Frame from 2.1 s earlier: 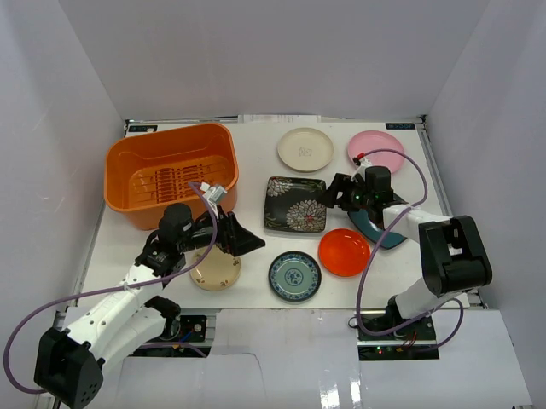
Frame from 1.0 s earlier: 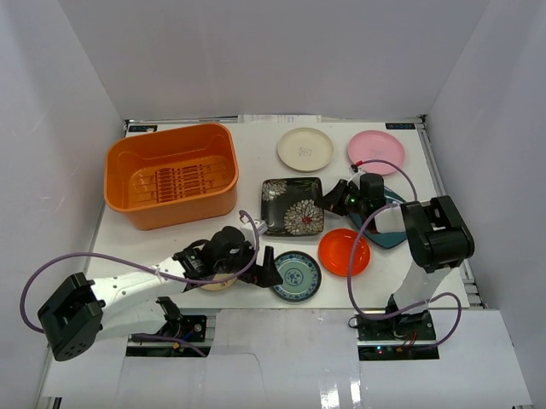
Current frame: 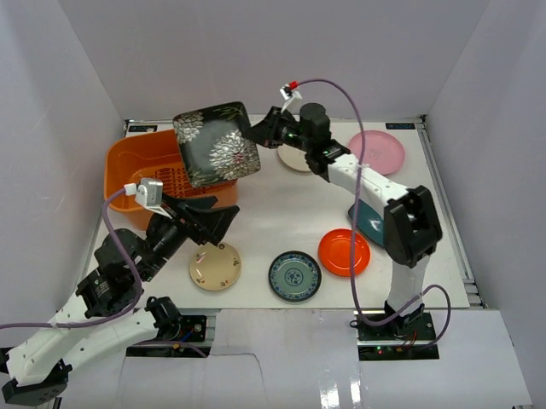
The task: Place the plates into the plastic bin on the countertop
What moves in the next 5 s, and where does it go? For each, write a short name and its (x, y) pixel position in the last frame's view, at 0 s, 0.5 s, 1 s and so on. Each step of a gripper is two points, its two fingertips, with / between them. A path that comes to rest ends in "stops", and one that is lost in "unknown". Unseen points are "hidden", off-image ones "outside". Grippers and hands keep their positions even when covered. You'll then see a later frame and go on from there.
black floral square plate: (217, 145) (221, 154) (247, 146) (237, 153) (233, 159) (187, 138) (179, 163) (180, 173) (183, 177) stops
robot's left gripper: (219, 197)/(239, 205) (221, 177)/(250, 179) (182, 160)/(200, 151) (208, 164)/(213, 161) (209, 166)/(209, 166) (163, 153)/(164, 152) (159, 171)/(160, 170) (162, 173)/(169, 166) (150, 175)/(169, 158) (174, 165)/(194, 154) (189, 191)/(208, 189)
robot's right gripper: (244, 132)/(245, 132) (246, 151)/(246, 151) (273, 137)/(273, 137) (263, 141)/(263, 141) (259, 148)/(266, 152) (290, 175)/(300, 174) (297, 195)/(310, 191) (290, 209)/(305, 204) (273, 223)/(291, 218) (259, 236)/(272, 232) (228, 256)/(234, 254)

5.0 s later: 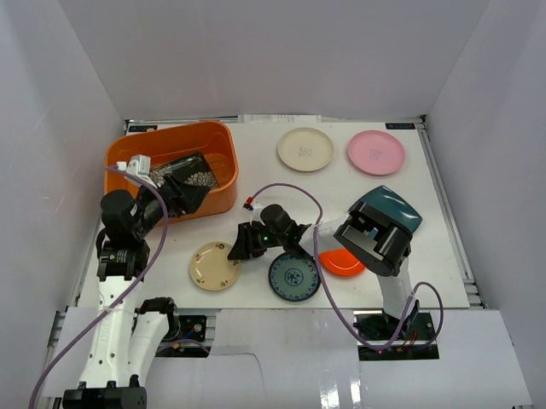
small tan flower-rimmed plate: (215, 266) (230, 249) (247, 210) (240, 185) (172, 147) (178, 172) (188, 183) stops
blue patterned round plate: (294, 276) (294, 276) (294, 276) (294, 276) (294, 276) (294, 276) (293, 277) (292, 276) (291, 275) (290, 274) (285, 266)
orange round plate: (344, 252) (344, 252) (344, 252) (344, 252) (344, 252) (344, 252) (343, 274) (344, 281) (345, 286) (344, 287) (340, 289)
robot's left gripper: (188, 188)/(207, 186) (198, 215)/(215, 213) (224, 229)/(230, 228) (220, 187)/(220, 187) (160, 159)/(160, 159) (153, 179)/(165, 169) (157, 161)/(177, 147) (232, 213)/(246, 215) (254, 273)/(275, 275) (264, 267)/(278, 268) (265, 259)/(265, 259)
robot's right gripper: (228, 256)/(235, 254) (256, 231)/(256, 231) (269, 214)/(269, 214) (277, 224)/(288, 220) (298, 240)/(315, 233) (319, 267)/(334, 264) (311, 277)/(322, 277) (315, 271)/(328, 270) (339, 259)/(365, 263) (348, 263)/(372, 271) (346, 269)/(365, 276)

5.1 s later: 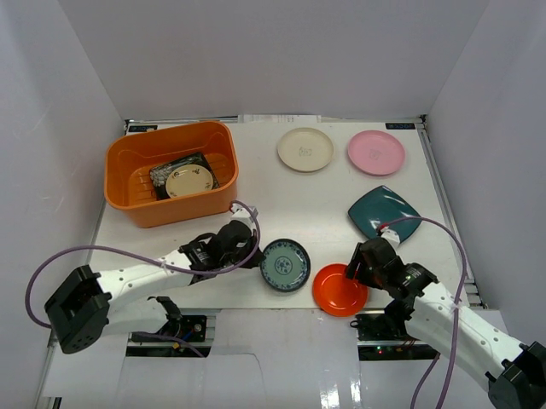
blue patterned round plate: (285, 265) (279, 236) (221, 148) (179, 159) (187, 177) (190, 182) (190, 182) hidden (190, 182) (190, 182) hidden
orange round plate: (340, 290) (308, 277) (305, 280) (303, 282) (300, 283) (288, 246) (281, 231) (272, 196) (177, 151) (179, 180) (188, 181)
robot's left gripper: (263, 256)/(263, 256) (253, 231)/(253, 231) (193, 153)/(193, 153) (156, 169)/(156, 169) (151, 180)/(168, 163) (211, 177)/(231, 178) (253, 231)/(260, 233) (253, 206)/(253, 206) (160, 168)/(160, 168) (155, 192)/(171, 175) (173, 167)/(192, 156)
robot's right gripper: (346, 271)/(362, 277) (331, 278)/(331, 278) (329, 276)/(329, 276) (322, 275)/(332, 275) (321, 277)/(321, 277) (310, 230)/(310, 230) (304, 222)/(304, 222) (301, 222)/(315, 219) (314, 242)/(330, 240) (322, 248)/(340, 247) (344, 221)/(368, 230)

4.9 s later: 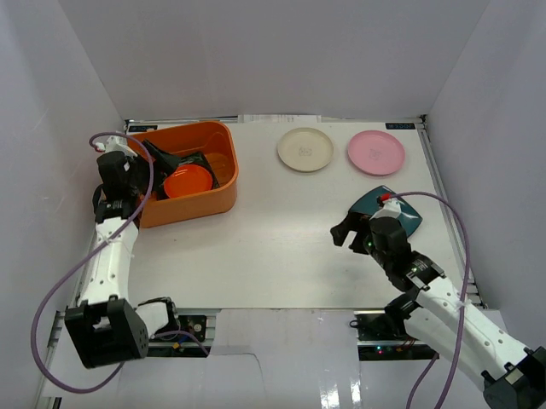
teal square plate: (385, 217) (385, 217) (383, 215) (371, 210) (327, 210) (304, 213) (259, 196) (215, 180) (178, 170) (186, 174) (188, 175)
robot's left gripper: (161, 173)/(179, 158) (238, 193)/(252, 202) (249, 207)/(262, 219) (250, 208)/(264, 217) (264, 218)/(280, 222) (280, 216)/(285, 216) (274, 203)/(274, 203) (157, 157)/(157, 157) (162, 177)/(162, 177) (157, 188)/(173, 170) (158, 154)/(176, 142)
robot's right gripper: (333, 229)/(357, 234) (408, 225)/(421, 245) (388, 227)/(392, 239) (386, 230)/(386, 230) (354, 219)/(354, 219) (338, 221)/(338, 221) (333, 220)/(336, 225) (329, 224)/(334, 228) (321, 221)/(331, 228) (322, 177)/(333, 190) (320, 154)/(328, 164)

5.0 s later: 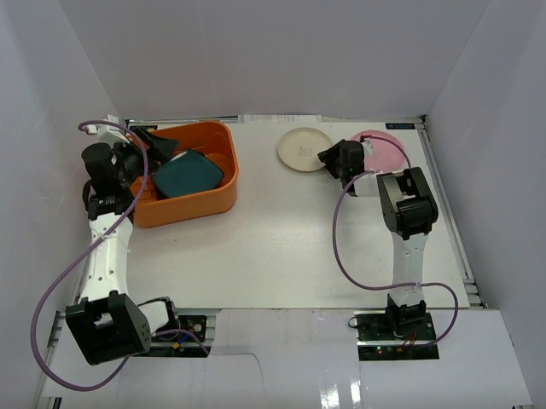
cream round plate: (305, 149) (274, 130) (234, 105) (186, 164) (185, 175) (188, 176) (188, 176) (189, 176) (189, 176) (189, 176) hidden
pink round plate: (376, 153) (376, 153) (376, 153) (376, 153) (376, 153) (373, 153) (369, 154) (354, 138) (223, 121) (181, 162) (191, 171)
robot's left gripper: (159, 152)/(177, 141) (198, 152)/(206, 156) (214, 154)/(221, 169) (194, 144)/(215, 147) (190, 145)/(212, 146) (199, 150)/(219, 151) (206, 152)/(224, 155) (210, 152)/(226, 157) (212, 150)/(226, 163) (211, 150)/(226, 163) (194, 144)/(213, 149)
robot's right gripper: (320, 154)/(327, 163) (331, 159)/(331, 159) (268, 109)/(268, 109) (207, 154)/(208, 154) (206, 160)/(222, 156) (381, 159)/(396, 171) (388, 161)/(400, 173) (382, 158)/(382, 158) (250, 111)/(250, 111) (200, 154)/(204, 154) (207, 152)/(231, 145)

